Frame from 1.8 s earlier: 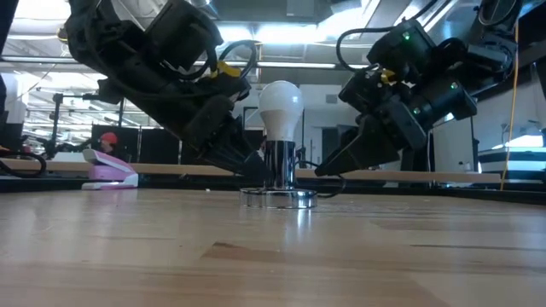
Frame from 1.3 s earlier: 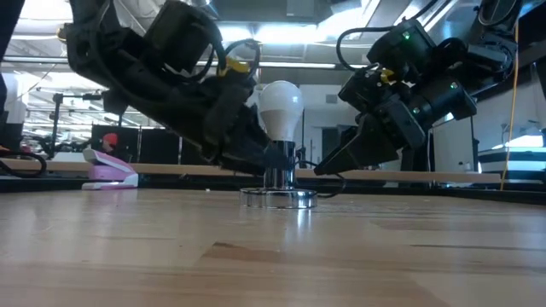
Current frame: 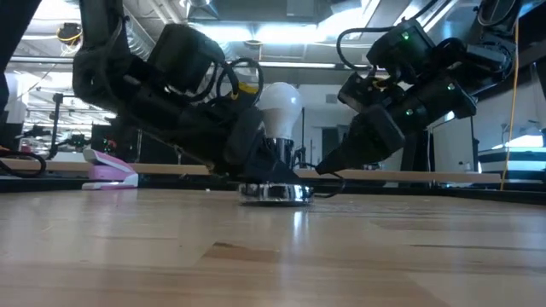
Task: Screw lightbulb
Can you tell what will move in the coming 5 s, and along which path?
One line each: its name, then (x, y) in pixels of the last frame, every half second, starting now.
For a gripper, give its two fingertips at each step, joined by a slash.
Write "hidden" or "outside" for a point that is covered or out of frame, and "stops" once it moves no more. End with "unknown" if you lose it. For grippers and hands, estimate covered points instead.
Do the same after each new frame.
white light bulb: (280, 110) (267, 43) (267, 44) (268, 43) hidden hidden (270, 44) (270, 41) (278, 9) (282, 10) (275, 42)
chrome lamp base with cord: (276, 177) (272, 107) (270, 109) (270, 107) (277, 45) (274, 69) (270, 106) (270, 102) (283, 68) (283, 65) (272, 106)
robot's left gripper: (285, 182)/(294, 179) (279, 112)/(288, 101) (278, 113)/(287, 101) (278, 111)/(287, 99) (297, 39)/(292, 11) (301, 57)/(301, 32) (273, 113)/(284, 103) (273, 113)/(284, 103) (301, 44)/(296, 18) (301, 58)/(299, 34) (279, 114)/(288, 102)
robot's right gripper: (317, 173)/(319, 173) (299, 37)/(301, 66) (259, 23)/(267, 53) (257, 36)/(262, 56) outside outside/(256, 1) (279, 33)/(282, 62) (254, 38)/(262, 61) outside outside/(256, 11) (289, 38)/(289, 65)

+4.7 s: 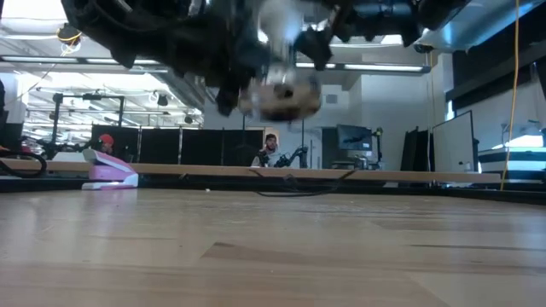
white light bulb: (281, 25) (270, 53) (268, 59) (266, 60) (268, 56) (276, 12) (278, 29) (275, 51) (273, 60) stops
chrome lamp base with cord: (280, 91) (267, 115) (261, 122) (260, 123) (264, 118) (268, 65) (271, 95) (265, 119) (261, 126) stops
robot's left gripper: (293, 90)/(297, 73) (275, 118)/(285, 108) (267, 127)/(278, 118) (267, 126)/(278, 117) (268, 125)/(279, 116) (292, 54)/(282, 25) (289, 96)/(290, 77) (272, 129)/(280, 119) stops
robot's right gripper: outside/(275, 36) (290, 59)/(292, 83) (282, 36)/(284, 64) (258, 44)/(266, 72) (259, 51)/(264, 71) outside/(271, 1) (280, 5)/(267, 48) (286, 73)/(294, 96) (293, 99)/(304, 117) (306, 84)/(304, 112) (297, 49)/(297, 86)

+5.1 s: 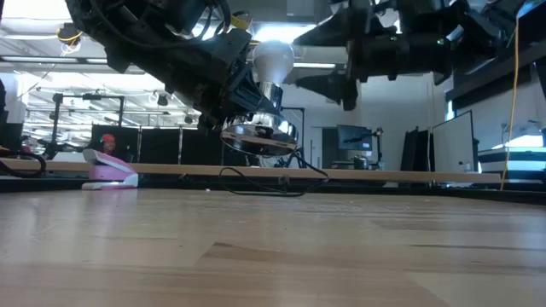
white light bulb: (273, 61) (267, 67) (267, 66) (276, 20) (282, 6) (284, 11) (282, 20) (268, 51) (266, 57) (276, 19) hidden
chrome lamp base with cord: (262, 126) (262, 128) (262, 127) (270, 76) (271, 67) (270, 84) (271, 91) (266, 113) (264, 117) (280, 76) (281, 47)
robot's left gripper: (272, 131)/(280, 120) (269, 131)/(280, 120) (270, 130)/(280, 119) (279, 119)/(284, 105) (291, 68)/(285, 42) (288, 88)/(285, 66) (288, 97)/(289, 76) (271, 120)/(283, 109) (271, 120)/(282, 109) (285, 102)/(292, 88) (299, 34)/(290, 4)
robot's right gripper: (291, 47)/(295, 84) (273, 48)/(280, 83) (251, 51)/(261, 81) (260, 26)/(256, 53) outside/(261, 3) outside/(258, 26) (317, 35)/(306, 70) (279, 48)/(288, 78) (253, 38)/(265, 67) (261, 22)/(264, 44) outside

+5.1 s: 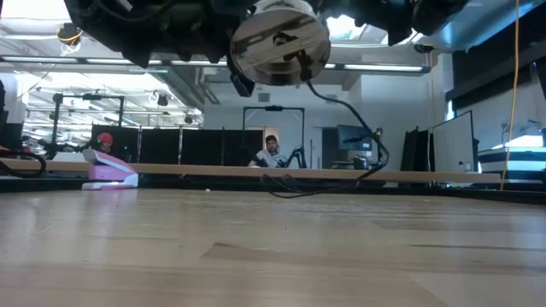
white light bulb: hidden (279, 26) (258, 81) (258, 80) (262, 77) (270, 62) (277, 48) (254, 97) (253, 96) (256, 85) (264, 32)
chrome lamp base with cord: (281, 43) (276, 96) (250, 139) (250, 138) (253, 136) (259, 127) (265, 118) (239, 153) (240, 151) (243, 142) (256, 90)
robot's left gripper: (298, 39)/(290, 10) (289, 98)/(292, 80) (255, 141)/(267, 134) (255, 141)/(267, 133) (259, 142)/(270, 134) (288, 68)/(279, 42) (279, 119)/(283, 106) (245, 156)/(257, 150) (245, 155)/(257, 150) (249, 151)/(261, 145) (282, 75)/(279, 54)
robot's right gripper: outside (293, 2)/(282, 46) (278, 51)/(286, 81) (243, 65)/(258, 93) (246, 64)/(251, 83) outside/(257, 8) (284, 11)/(272, 55) (274, 59)/(286, 84) (250, 73)/(265, 100) (249, 83)/(259, 101) outside/(261, 20)

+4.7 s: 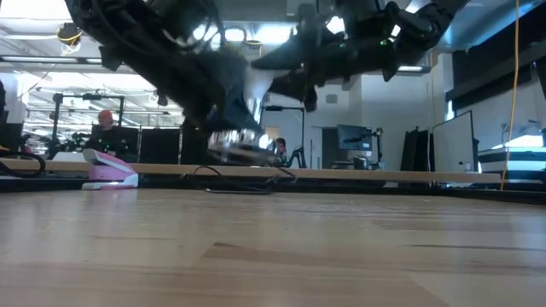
white light bulb: (257, 80) (270, 0) (274, 28) (250, 86) (244, 95) (243, 94) (248, 69) (262, 9) (259, 41) (239, 79) (239, 79)
chrome lamp base with cord: (244, 139) (264, 57) (265, 99) (235, 146) (228, 150) (227, 149) (232, 128) (246, 77) (241, 110) (224, 137) (224, 137)
robot's left gripper: (254, 144)/(263, 138) (286, 60)/(278, 35) (281, 100)/(282, 83) (243, 148)/(254, 144) (233, 153)/(246, 149) (232, 154)/(245, 150) (240, 138)/(249, 132) (267, 79)/(261, 57) (255, 122)/(259, 110) (230, 140)/(242, 136) (230, 140)/(242, 136)
robot's right gripper: (250, 68)/(254, 85) outside/(263, 3) (275, 0)/(259, 48) (283, 80)/(291, 104) (244, 72)/(259, 99) (234, 82)/(250, 107) (238, 63)/(244, 83) outside/(250, 7) (274, 24)/(267, 61) (248, 49)/(262, 78) (230, 58)/(245, 86)

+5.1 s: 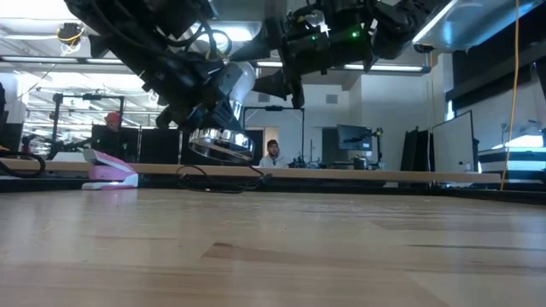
white light bulb: (239, 79) (247, 48) (261, 14) (268, 12) (257, 63) (245, 84) (244, 84) (244, 85) (253, 38) (287, 64) (320, 90)
chrome lamp base with cord: (224, 137) (237, 114) (250, 79) (254, 82) (241, 128) (227, 142) (227, 142) (227, 142) (243, 119) (246, 138) (249, 156)
robot's left gripper: (230, 140)/(242, 136) (236, 135)/(247, 130) (277, 61)/(272, 38) (270, 97)/(268, 79) (252, 130)/(260, 123) (233, 146)/(245, 142) (233, 146)/(245, 141) (233, 146)/(245, 142) (255, 130)/(262, 120) (263, 115)/(267, 104) (259, 156)/(267, 155)
robot's right gripper: (232, 61)/(245, 86) (234, 54)/(240, 72) outside outside (284, 23)/(281, 56) (244, 55)/(257, 78) (237, 63)/(248, 88) (238, 65)/(248, 86) (252, 21)/(250, 43) outside (316, 62)/(314, 77)

